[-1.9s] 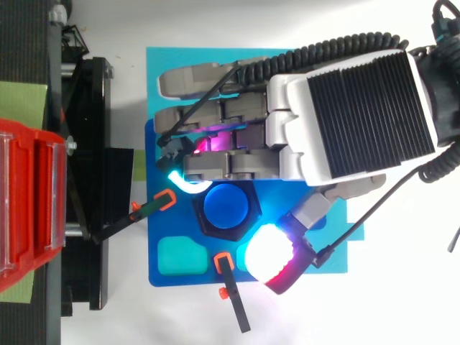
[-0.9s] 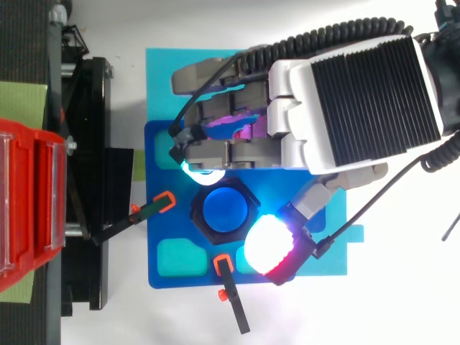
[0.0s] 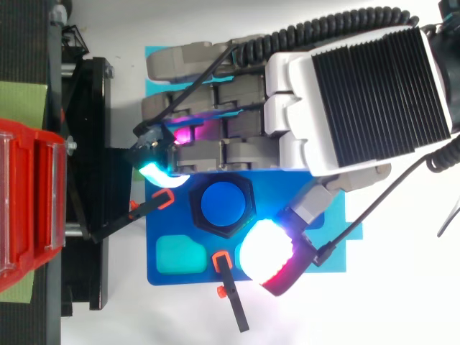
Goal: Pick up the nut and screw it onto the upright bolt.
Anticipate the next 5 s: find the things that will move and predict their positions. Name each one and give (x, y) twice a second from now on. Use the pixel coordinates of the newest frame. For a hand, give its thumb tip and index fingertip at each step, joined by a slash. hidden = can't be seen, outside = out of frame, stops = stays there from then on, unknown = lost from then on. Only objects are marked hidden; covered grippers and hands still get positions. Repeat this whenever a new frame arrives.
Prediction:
five-fingered robot hand: (255, 262)/(162, 174) (257, 284)/(158, 198) (259, 287)/(167, 203) (260, 284)/(177, 202) (262, 261)/(190, 180) (271, 234)/(219, 157) (272, 222)/(197, 138) (265, 246)/(161, 153) (257, 290)/(157, 202) (260, 282)/(172, 198) (262, 275)/(179, 193)

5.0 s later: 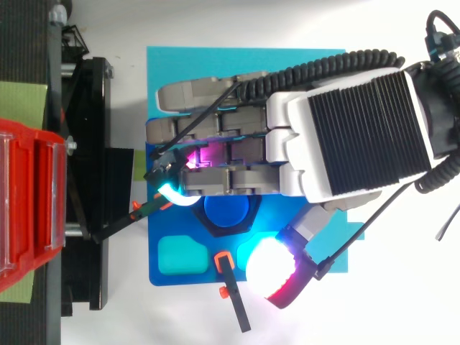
five-fingered robot hand: (262, 275)/(179, 193) (264, 254)/(196, 173) (269, 236)/(227, 158) (269, 235)/(196, 150) (260, 266)/(160, 176) (256, 279)/(158, 193) (256, 269)/(171, 189) (257, 262)/(182, 184) (259, 256)/(188, 177) (260, 250)/(191, 171) (260, 245)/(188, 162)

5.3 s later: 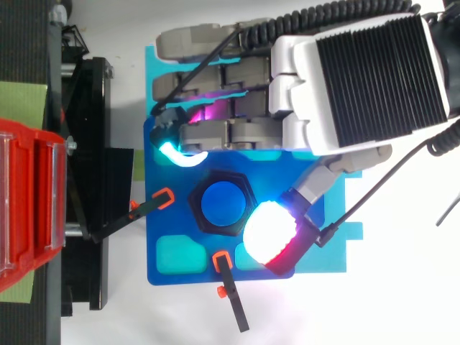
five-fingered robot hand: (259, 242)/(181, 154) (298, 201)/(180, 99) (413, 184)/(285, 42) (446, 185)/(340, 33) (458, 178)/(366, 28) outside outside outside outside outside outside

